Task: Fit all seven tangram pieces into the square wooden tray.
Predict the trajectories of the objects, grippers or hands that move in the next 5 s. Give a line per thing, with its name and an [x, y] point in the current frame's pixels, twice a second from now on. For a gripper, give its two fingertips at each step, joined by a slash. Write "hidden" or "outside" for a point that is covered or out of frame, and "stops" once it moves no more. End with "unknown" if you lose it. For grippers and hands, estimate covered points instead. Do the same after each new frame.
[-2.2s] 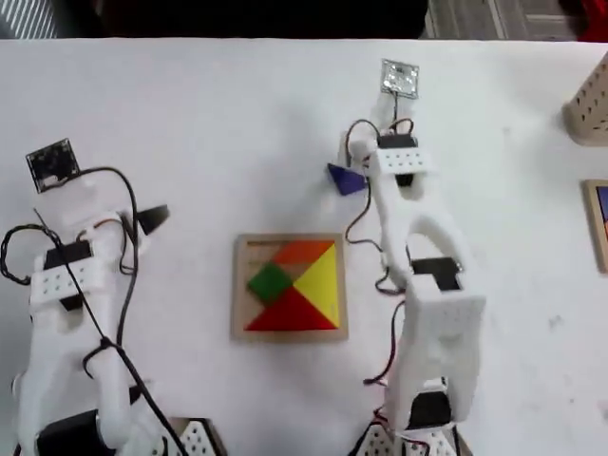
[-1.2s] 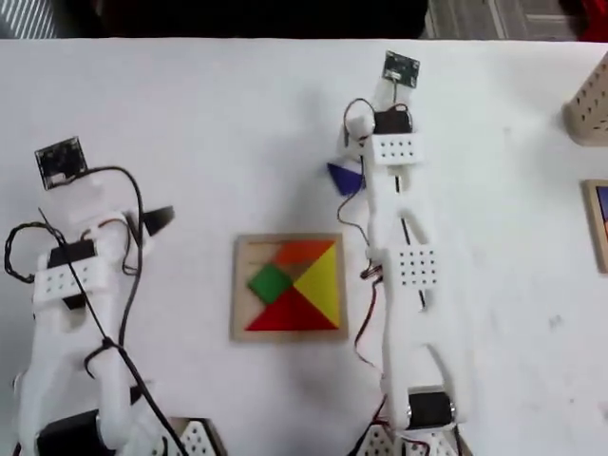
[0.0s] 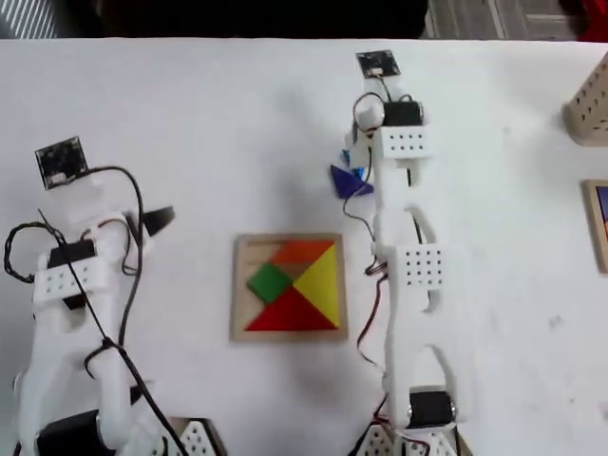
small light blue triangle: [356, 162] hidden hidden hidden [346, 190] [319, 237] [300, 269] [281, 285] [264, 318] [263, 319] [266, 315]
dark purple triangle: [349, 184] [347, 186] [345, 188] [344, 193] [344, 197] hidden [344, 197] stops
right gripper: [350, 163]/[378, 158] [334, 166]/[360, 157] [340, 173]/[364, 161] [342, 174]/[366, 161] [332, 190]/[356, 177] [307, 238]/[329, 225] [291, 268]/[313, 260] [272, 280]/[294, 277] [255, 313]/[277, 306] [255, 317]/[276, 308] [262, 323]/[277, 304]

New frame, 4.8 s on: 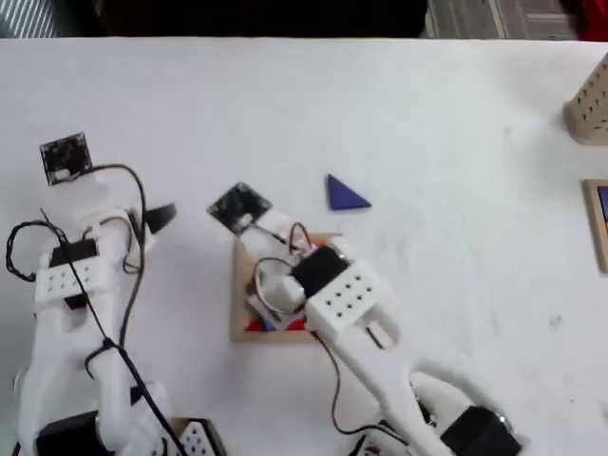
small light blue triangle: [266, 318] [266, 308] hidden hidden [257, 312] [249, 319] hidden hidden hidden hidden hidden
right gripper: [261, 324]/[277, 307] [263, 320]/[275, 299] [257, 327]/[268, 306] [249, 333]/[261, 311] [256, 321]/[272, 302] [254, 320]/[270, 301] [250, 323]/[264, 303] [246, 327]/[260, 306] [243, 331]/[255, 309] [243, 329]/[257, 307] [247, 324]/[262, 303]

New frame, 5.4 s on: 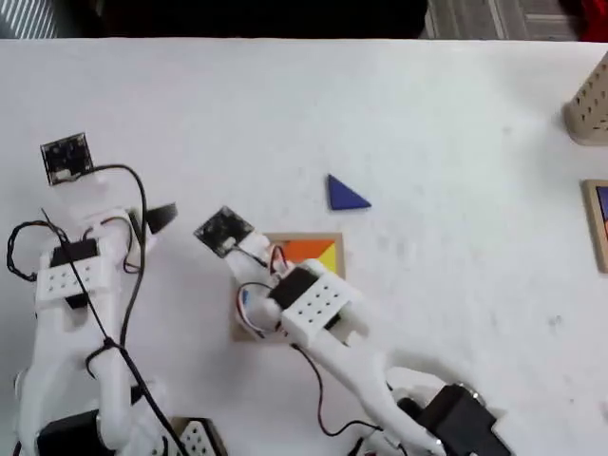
dark purple triangle: [344, 197] [344, 197] [344, 197] [344, 197] hidden hidden hidden hidden [336, 207] [317, 232] [310, 254]
left gripper: [176, 207]/[105, 225] [176, 207]/[105, 225] [176, 207]/[105, 225] [176, 207]/[105, 225] [176, 207]/[105, 225] [186, 212]/[114, 226] [196, 218]/[123, 226] stops
right gripper: [250, 320]/[266, 300] [249, 321]/[265, 301] [247, 322]/[264, 302] [258, 317]/[275, 298] [301, 280]/[324, 267] [328, 238]/[357, 228] [328, 211]/[357, 197] [330, 204]/[355, 190] [325, 211]/[347, 197] [302, 233]/[325, 220] [294, 248]/[319, 239]

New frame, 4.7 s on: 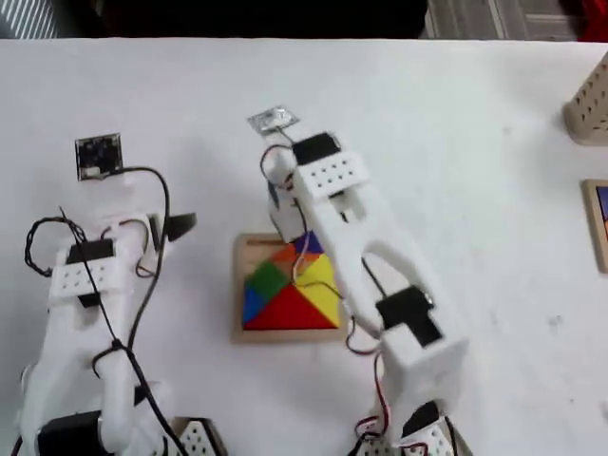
dark purple triangle: [309, 242] [311, 262] [299, 264] [294, 272] [294, 273] [291, 272] hidden hidden hidden hidden hidden
left gripper: [196, 218]/[123, 226] [196, 218]/[123, 226] [196, 218]/[123, 226] [196, 218]/[123, 226] [196, 218]/[123, 226] [196, 218]/[123, 226] [196, 218]/[123, 226] [196, 218]/[123, 226] [192, 218]/[123, 226] [180, 223]/[125, 229] [205, 230]/[144, 234]
right gripper: [294, 242]/[316, 229] [295, 252]/[320, 246] [287, 246]/[313, 250] [287, 258]/[312, 258] [303, 273]/[325, 263] [300, 291]/[321, 280] [284, 294]/[305, 283] [272, 295]/[293, 283] [282, 292]/[304, 280] [285, 289]/[307, 278] [303, 274]/[327, 265]

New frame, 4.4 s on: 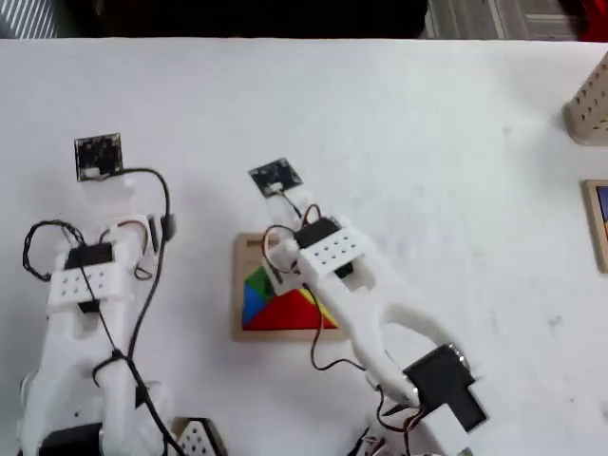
dark purple triangle: hidden hidden [279, 263] hidden hidden hidden hidden hidden hidden hidden [260, 255]
left gripper: [175, 221]/[122, 228] [200, 229]/[141, 233] [225, 236]/[160, 238] [270, 274]/[225, 263] [298, 294]/[272, 275] [293, 279]/[269, 262] [288, 272]/[262, 256] [300, 275]/[277, 259] [283, 265]/[260, 254] [233, 258]/[209, 251] [182, 251]/[158, 248]
right gripper: [281, 292]/[303, 280] [300, 277]/[323, 268] [318, 262]/[344, 255] [355, 243]/[388, 243] [379, 231]/[418, 236] [378, 231]/[417, 236] [378, 231]/[417, 236] [378, 231]/[417, 236] [378, 231]/[417, 236] [386, 235]/[427, 240] [394, 239]/[437, 244]

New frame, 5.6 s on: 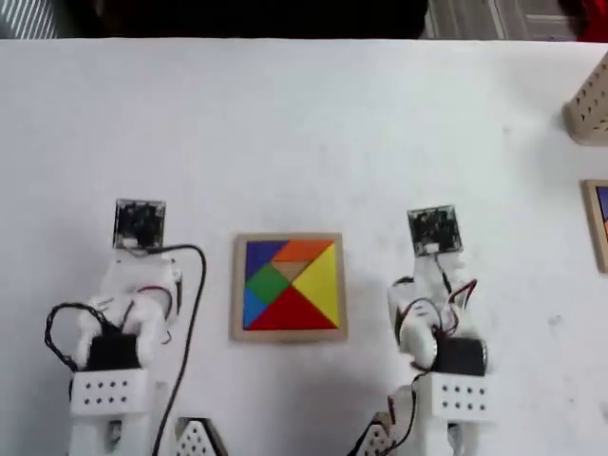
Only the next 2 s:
left gripper: [160, 287]/[143, 285] [161, 304]/[144, 302] [162, 321]/[146, 318] stops
right gripper: [399, 293]/[435, 289] [399, 310]/[431, 305] [399, 327]/[427, 322] stops

